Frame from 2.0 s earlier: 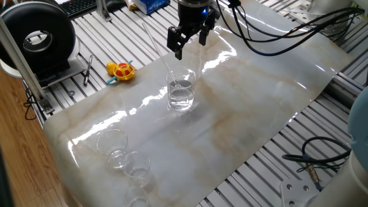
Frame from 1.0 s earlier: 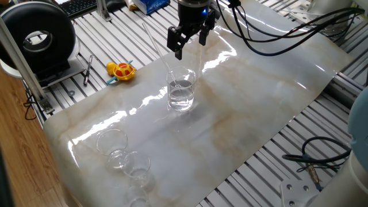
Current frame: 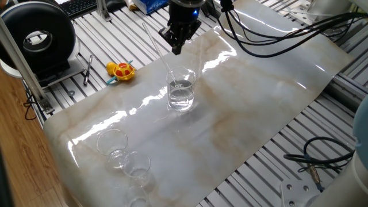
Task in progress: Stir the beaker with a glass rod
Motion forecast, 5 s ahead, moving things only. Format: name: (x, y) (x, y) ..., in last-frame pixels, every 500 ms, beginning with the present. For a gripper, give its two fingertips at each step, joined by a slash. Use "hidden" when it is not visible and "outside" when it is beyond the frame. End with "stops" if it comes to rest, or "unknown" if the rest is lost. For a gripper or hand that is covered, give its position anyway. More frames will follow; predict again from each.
gripper: (175, 53)/(175, 53) (173, 47)/(174, 47) (177, 43)/(177, 43) (177, 44)/(183, 40) (169, 45)/(176, 39) (165, 45)/(174, 38) (158, 43)/(168, 34) (150, 39)/(160, 30) (146, 38)/(156, 29) (147, 37)/(158, 27) (149, 36)/(159, 26)

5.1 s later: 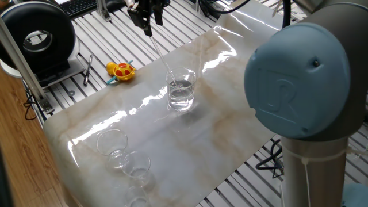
gripper: (148, 35)/(159, 25) (144, 34)/(155, 24) (143, 35)/(154, 25) (141, 36)/(152, 27) (143, 36)/(154, 27) (142, 37)/(153, 27) (143, 37)/(153, 28) (143, 37)/(153, 29) (144, 36)/(154, 28) (142, 35)/(152, 26) (140, 35)/(151, 26)

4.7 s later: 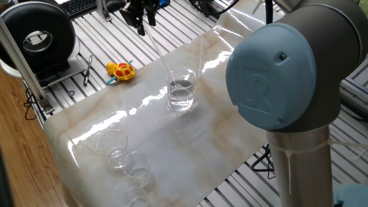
gripper: (142, 35)/(152, 26) (140, 35)/(150, 27) (140, 36)/(150, 29) (141, 38)/(150, 31) (143, 37)/(150, 31) (145, 37)/(150, 32) (146, 36)/(150, 33) (148, 34)/(149, 33) (147, 34)/(147, 34) (146, 32)/(147, 31) (149, 27)/(149, 27)

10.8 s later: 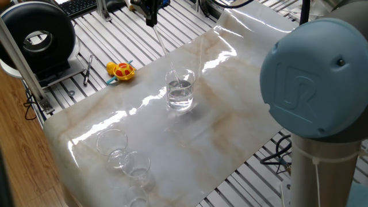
gripper: (151, 25)/(151, 25) (152, 26)/(152, 26) (152, 27)/(152, 27) (150, 26)/(151, 26) (152, 26)/(152, 26) (152, 29)/(152, 29) (153, 30)/(153, 30) (153, 31)/(154, 31) (154, 31)/(154, 31) (151, 32)/(156, 29) (150, 33)/(155, 29)

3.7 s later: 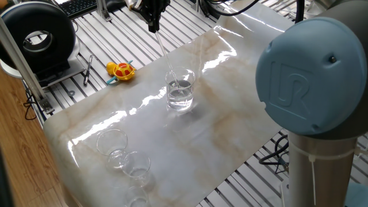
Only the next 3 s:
gripper: (154, 31)/(154, 31) (153, 32)/(155, 30) (151, 33)/(155, 29) (150, 33)/(155, 29) (150, 26)/(151, 26) (147, 20)/(147, 20) (159, 16)/(159, 16)

